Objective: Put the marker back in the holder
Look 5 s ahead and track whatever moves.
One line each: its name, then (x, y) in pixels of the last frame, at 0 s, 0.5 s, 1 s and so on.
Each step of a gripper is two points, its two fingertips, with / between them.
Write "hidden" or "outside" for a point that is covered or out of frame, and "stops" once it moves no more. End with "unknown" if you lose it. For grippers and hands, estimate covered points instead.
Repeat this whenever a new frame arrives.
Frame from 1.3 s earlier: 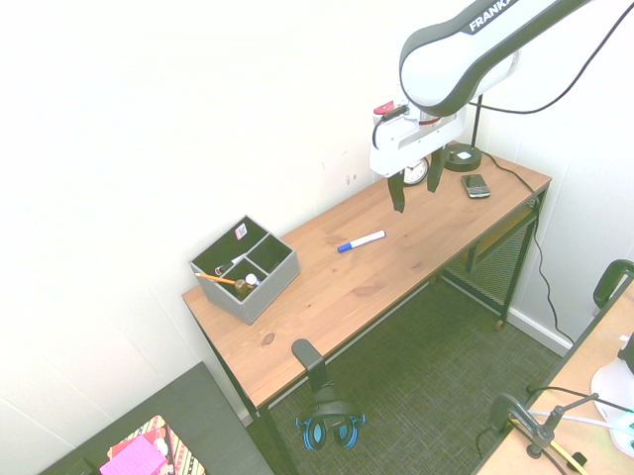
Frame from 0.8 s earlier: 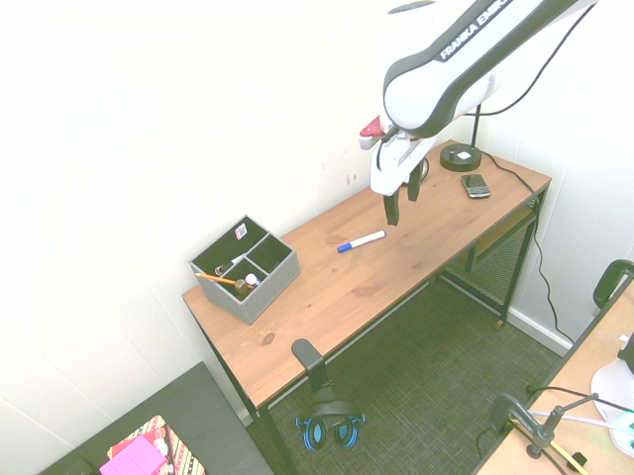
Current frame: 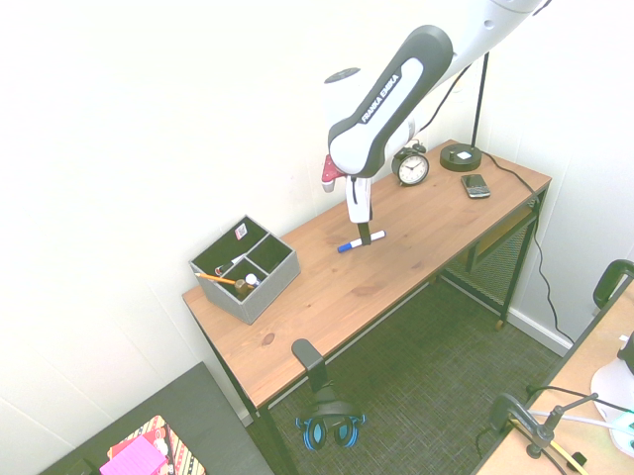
white marker with blue cap: (362, 241) (362, 241) (362, 241) (362, 242) (366, 247) (367, 250) (325, 235) (273, 243) stops
robot gripper: (367, 244)/(369, 219) (360, 252)/(360, 226) (354, 260)/(352, 233) (348, 267)/(345, 240) (345, 262)/(344, 247) (341, 258)/(341, 252) (295, 234)/(299, 228) (245, 230)/(252, 225) (248, 225)/(255, 219) (253, 226)/(264, 218) (251, 231)/(268, 220)

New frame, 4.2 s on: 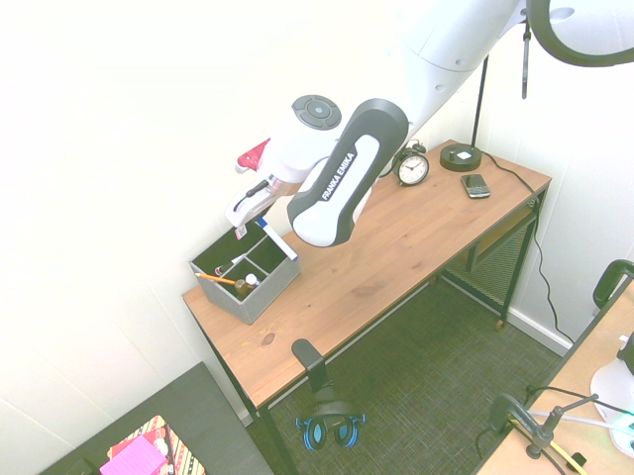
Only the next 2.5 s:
white marker with blue cap: (277, 239) (275, 244) (272, 248) (270, 251) (273, 249) (276, 247)
robot gripper: (255, 223)/(262, 217) (253, 228)/(266, 219) (251, 233)/(270, 221) (251, 238)/(276, 223) (289, 224)/(317, 208) (320, 214)/(350, 196)

